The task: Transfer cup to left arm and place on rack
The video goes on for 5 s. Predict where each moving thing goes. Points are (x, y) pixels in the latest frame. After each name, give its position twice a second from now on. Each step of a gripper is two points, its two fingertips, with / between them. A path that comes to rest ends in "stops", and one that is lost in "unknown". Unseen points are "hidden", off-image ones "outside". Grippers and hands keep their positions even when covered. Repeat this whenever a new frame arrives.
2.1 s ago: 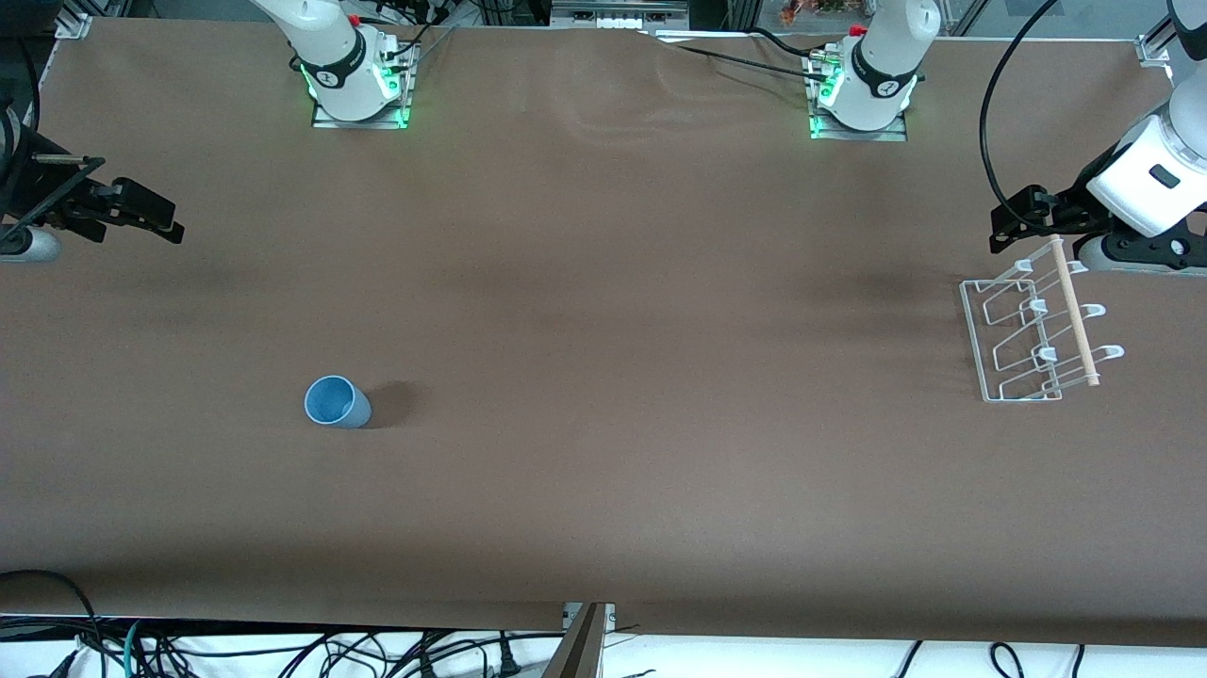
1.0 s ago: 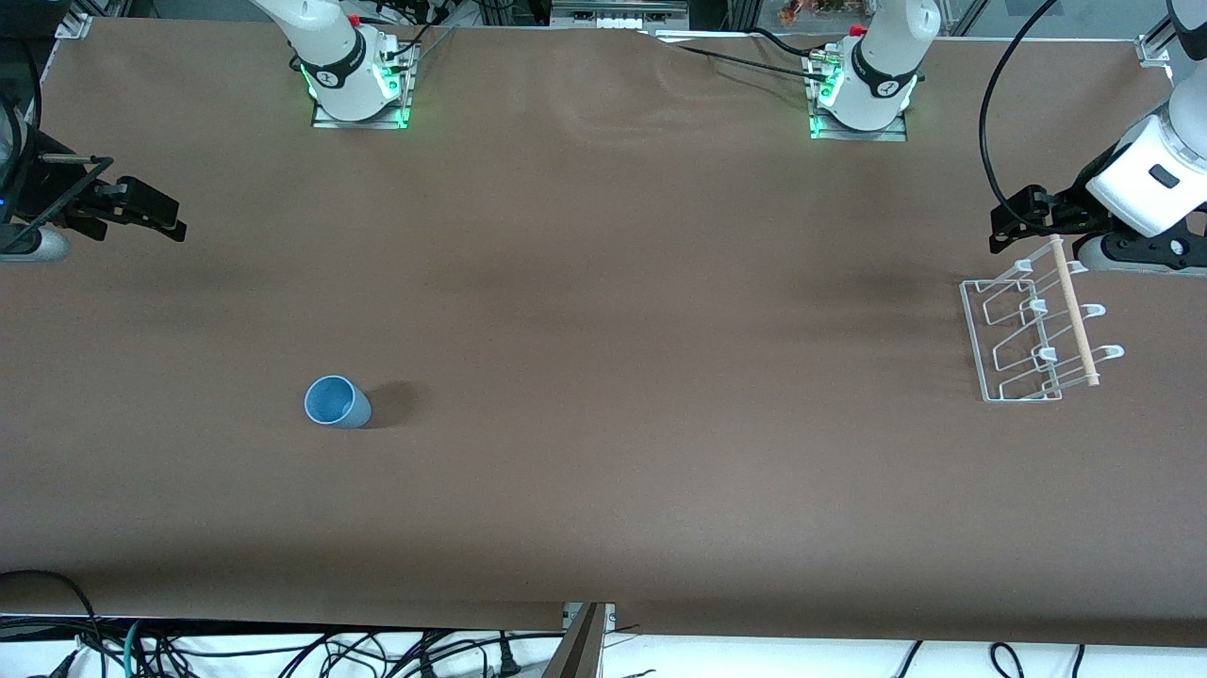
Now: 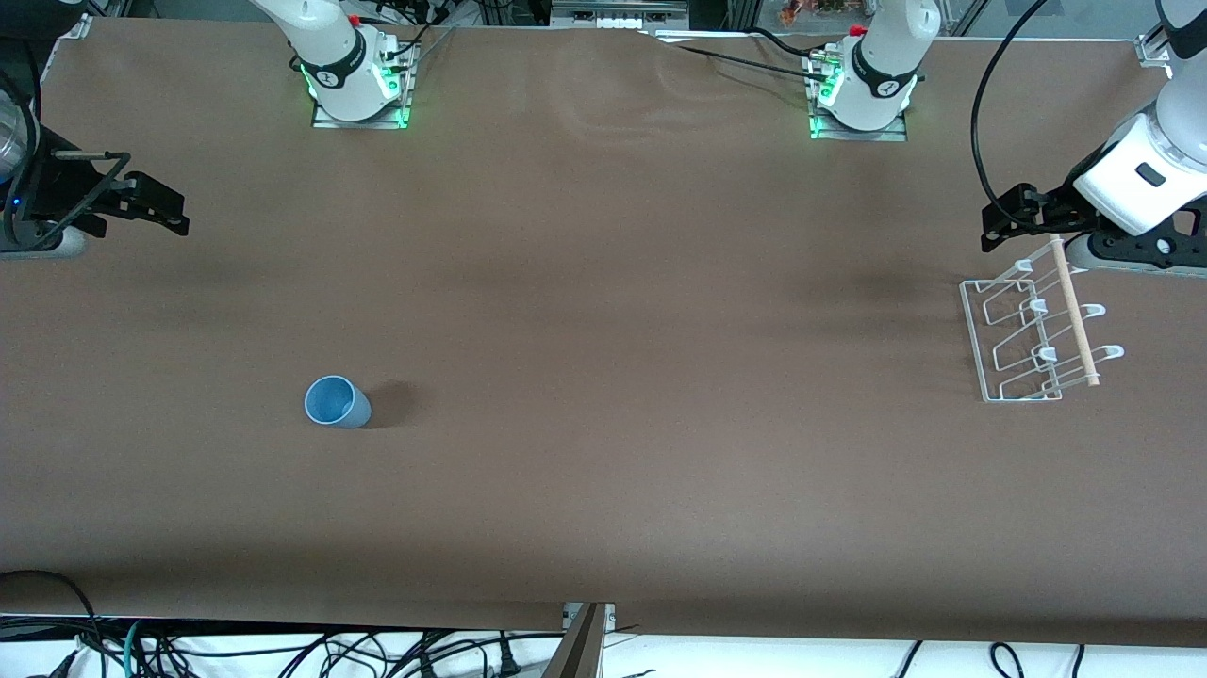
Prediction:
blue plastic cup: (338, 401) (338, 401) (338, 401) (338, 401) (338, 401) (338, 401) (338, 401) (340, 403) (356, 410) (405, 407) (500, 370)
robot's left gripper: (986, 245)/(1063, 252) (977, 244)/(1053, 252) (977, 242)/(1053, 249) (977, 242)/(1053, 249) (977, 242)/(1053, 249) (977, 241)/(1053, 249) (976, 241)/(1052, 248) (976, 241)/(1052, 248) (976, 241)/(1052, 248) (955, 237)/(1031, 247) (861, 224)/(926, 255)
robot's right gripper: (107, 231)/(183, 229) (106, 236)/(181, 235) (133, 290)/(204, 289) (210, 387)/(272, 383) (274, 405)/(330, 399) (274, 405)/(330, 399) (286, 409)/(339, 404) (308, 415)/(334, 412) (328, 414)/(330, 413) (383, 409)/(385, 410) (483, 361)/(485, 362)

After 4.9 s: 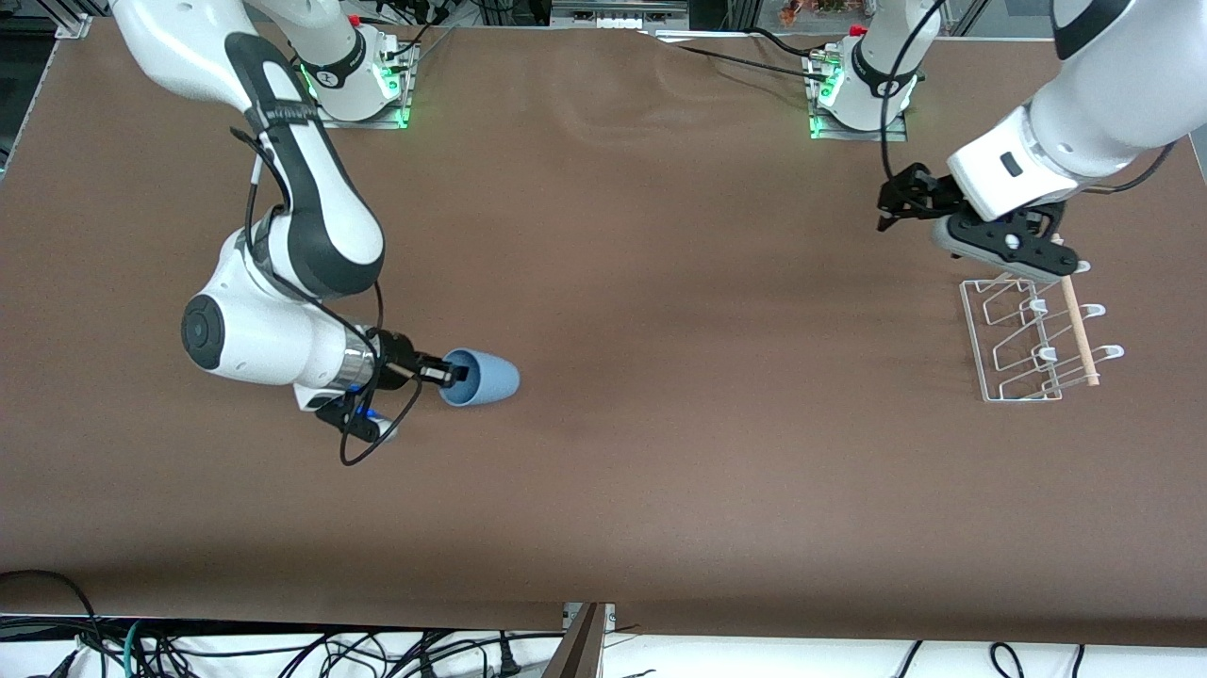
blue plastic cup: (479, 379) (593, 330) (672, 308) (702, 292) (711, 284) (711, 282) (731, 276) (767, 269) (884, 267) (978, 263) (1039, 246)
robot's left gripper: (879, 224)/(947, 250) (795, 230)/(844, 285) (736, 250)/(761, 317) (725, 272)/(745, 340) (694, 264)/(707, 327) (696, 269)/(706, 324) (708, 268)/(718, 324) (755, 254)/(760, 308) (880, 244)/(889, 296) (977, 243)/(996, 290) (1037, 233)/(1056, 278)
robot's right gripper: (464, 371)/(466, 372) (578, 320)/(580, 321) (659, 303)/(661, 305) (686, 286)/(688, 288) (697, 278)/(699, 280) (698, 279)/(700, 280) (665, 283)/(691, 305) (531, 317)/(559, 355) (314, 330)/(328, 364) (247, 331)/(272, 365) (206, 299)/(250, 316)

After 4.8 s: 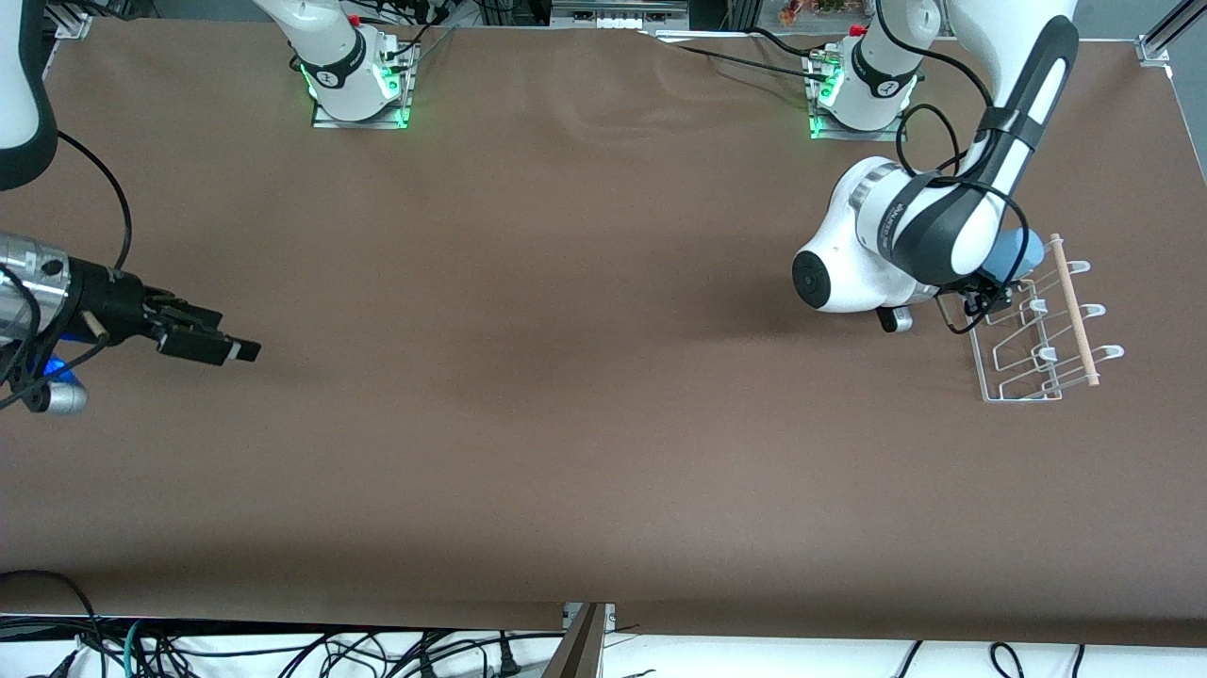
blue plastic cup: (1009, 254) (1073, 238) (1061, 227) (1049, 235) (1031, 253) (1005, 284) hidden hidden hidden hidden (998, 286)
robot's left gripper: (998, 237)/(1018, 282) (1067, 223)/(1084, 267) (1058, 215)/(1074, 255) (1051, 230)/(1066, 267) (1037, 231)/(1053, 273) (1040, 239)/(1064, 281) (968, 245)/(1014, 280) (931, 260)/(993, 289) (958, 276)/(1034, 298) (946, 269)/(1019, 276) (940, 267)/(1012, 276)
robot's right gripper: (221, 323)/(257, 352) (176, 267)/(234, 278) (168, 248)/(236, 250) (143, 225)/(214, 226) (141, 221)/(213, 222) (146, 222)/(218, 223) (151, 226)/(221, 227) (154, 228)/(225, 228) (156, 233)/(226, 233) stops

